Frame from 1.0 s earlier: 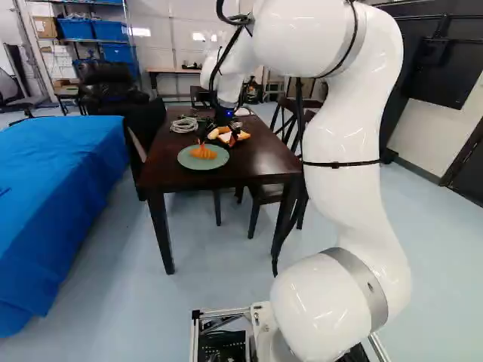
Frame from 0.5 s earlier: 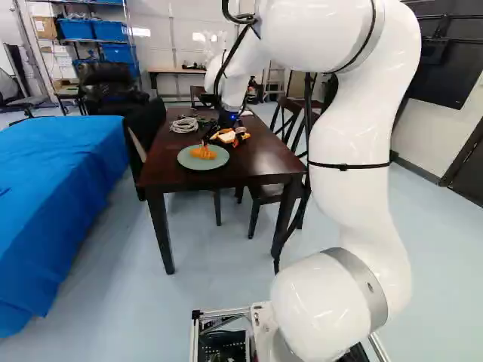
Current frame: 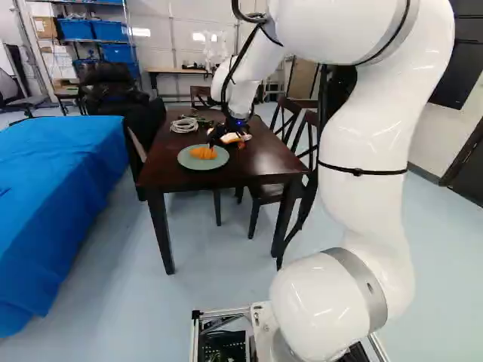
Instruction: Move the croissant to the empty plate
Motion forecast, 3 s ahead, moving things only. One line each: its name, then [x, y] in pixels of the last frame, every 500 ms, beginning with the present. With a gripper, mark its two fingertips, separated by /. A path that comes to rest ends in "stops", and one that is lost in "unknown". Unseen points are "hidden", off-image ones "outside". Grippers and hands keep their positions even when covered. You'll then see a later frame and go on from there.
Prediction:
robot's right gripper: [214, 152]/[240, 148] [222, 153]/[249, 150] [231, 156]/[259, 153] [239, 159]/[268, 156] [244, 162]/[275, 160] [247, 164]/[279, 164] [249, 166]/[281, 165]

